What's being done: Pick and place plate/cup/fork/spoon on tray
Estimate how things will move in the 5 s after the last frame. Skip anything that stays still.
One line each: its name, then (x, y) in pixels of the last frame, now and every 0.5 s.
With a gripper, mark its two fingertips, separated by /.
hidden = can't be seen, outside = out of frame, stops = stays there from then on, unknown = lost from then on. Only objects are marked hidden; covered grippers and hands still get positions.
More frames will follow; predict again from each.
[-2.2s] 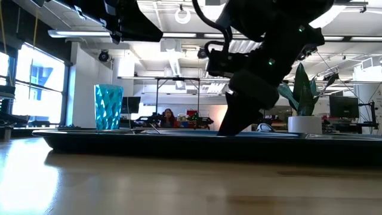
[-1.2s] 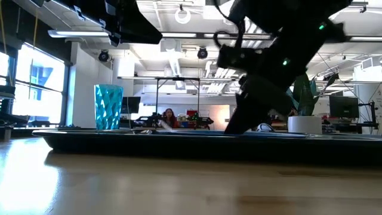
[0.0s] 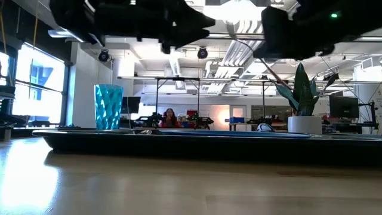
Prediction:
fork with orange handle: (260, 57) (241, 48) (236, 53) (167, 67) (152, 108) (150, 121) (151, 125) (152, 130) stops
robot's left gripper: (211, 32)/(216, 23) (223, 32)/(227, 26) (224, 33)/(224, 33) (177, 51)/(177, 51) (168, 101)/(168, 101) (165, 119)/(166, 117) (156, 126)/(157, 125) (145, 86)/(146, 86) (114, 50)/(115, 50) (128, 62)/(129, 62) (120, 79)/(121, 80)
robot's right gripper: (255, 55)/(255, 55) (234, 45)/(234, 45) (234, 56)/(234, 56) (224, 75)/(231, 74) (213, 90)/(221, 91) (219, 94)/(226, 94) (223, 100)/(230, 101) (234, 98)/(241, 98) (227, 94)/(234, 95) (219, 96)/(226, 98) (217, 96)/(225, 98)

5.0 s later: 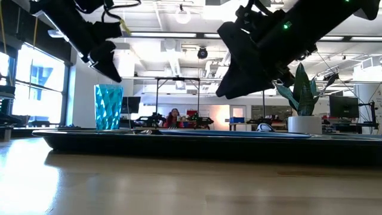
translucent teal cup: (109, 109) (109, 109) (109, 109) (109, 109) (109, 109) (109, 109) (110, 105) (124, 71) (148, 23) (158, 11) (169, 17)
robot's left gripper: (120, 79)/(121, 80) (125, 54)/(128, 55) (114, 44)/(118, 45) (108, 55)/(112, 58) (114, 79)/(117, 81) (117, 88)/(119, 90) (114, 95)/(114, 96) (125, 55)/(125, 55) (110, 19)/(110, 19) outside (132, 3)/(131, 3)
robot's right gripper: (217, 96)/(225, 98) (217, 98)/(225, 101) (204, 95)/(212, 99) (171, 59)/(178, 65) (175, 67)/(183, 71) (176, 70)/(184, 75) (176, 71)/(183, 76) (177, 52)/(183, 56) outside outside outside/(182, 19)

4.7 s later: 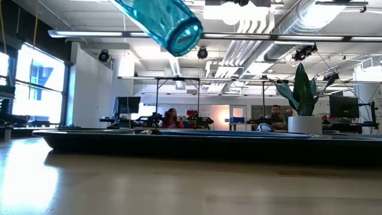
translucent teal cup: (158, 15) (177, 19) (183, 22) (188, 24) (214, 23) (258, 9) (267, 13) (259, 27) (256, 36) (257, 41) (254, 42)
robot's left gripper: outside (141, 0)/(140, 0) outside outside (162, 8)/outside (160, 20)/(155, 2) (185, 3)/outside outside (248, 0)/outside (223, 17)/(226, 2) (222, 21)/(227, 8)
robot's right gripper: outside outside/(181, 36) (160, 6)/(170, 39) (161, 8)/(172, 36) (185, 18)/(199, 33) outside/(249, 9) outside/(234, 21) outside/(234, 25) (229, 27)/(233, 49) (233, 21)/(236, 42) (233, 28)/(234, 50)

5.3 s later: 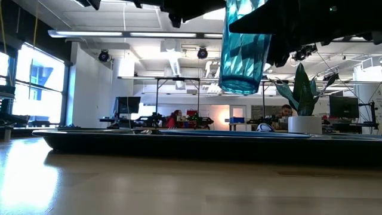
translucent teal cup: (245, 42) (271, 69) (297, 96) (286, 104) (280, 106) stops
robot's left gripper: (227, 6)/outside (209, 45)/(213, 40) (169, 65)/(174, 64) (157, 61)/(161, 57) (155, 62)/(158, 59) (153, 66)/(156, 63) (153, 64)/(156, 61) (152, 66)/(155, 63) (150, 69)/(153, 67) (149, 71)/(153, 68) (148, 73)/(152, 69)
robot's right gripper: (228, 29)/(230, 51) (241, 56)/(256, 64) (275, 95)/(292, 101) (267, 109)/(285, 111) (262, 112)/(282, 116) (271, 104)/(290, 110) (278, 89)/(293, 102) (288, 96)/(306, 111) (297, 107)/(314, 121) (307, 121)/(320, 130) (305, 114)/(309, 116)

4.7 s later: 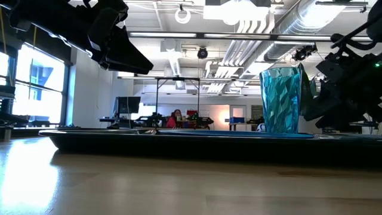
fork with orange handle: (156, 131) (155, 131) (150, 131) (138, 131) (127, 131) stops
translucent teal cup: (281, 105) (280, 105) (278, 105) (264, 105) (252, 105) stops
dark metal tray: (225, 146) (223, 146) (218, 146) (199, 147) (183, 147) stops
blue plate: (237, 134) (235, 134) (231, 134) (216, 133) (204, 133) stops
robot's left gripper: (149, 71)/(153, 68) (145, 78)/(149, 75) (146, 76)/(151, 72) (146, 76)/(150, 73) (149, 76)/(152, 77) (152, 67)/(155, 69) (145, 18)/(145, 18) (123, 12)/(123, 12) (116, 16)/(116, 16) (109, 27)/(109, 27) (106, 50)/(106, 50)
robot's right gripper: (305, 120)/(315, 126) (309, 119)/(310, 119) (317, 145)/(317, 145) (309, 143)/(309, 143) (282, 140)/(282, 140) (290, 132)/(290, 132) (288, 41)/(288, 41) (309, 4)/(309, 4) (307, 17)/(307, 17) (302, 40)/(302, 40) (303, 42)/(303, 42)

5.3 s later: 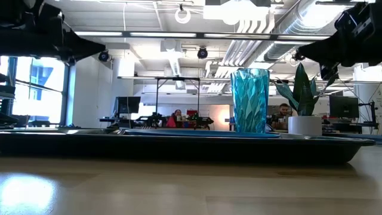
robot's left gripper: (106, 48)/(106, 48) (106, 52)/(106, 52) (109, 53)/(109, 53) (107, 52)/(107, 52) (106, 25)/(106, 25) (100, 20)/(100, 20) (105, 37)/(105, 37) stops

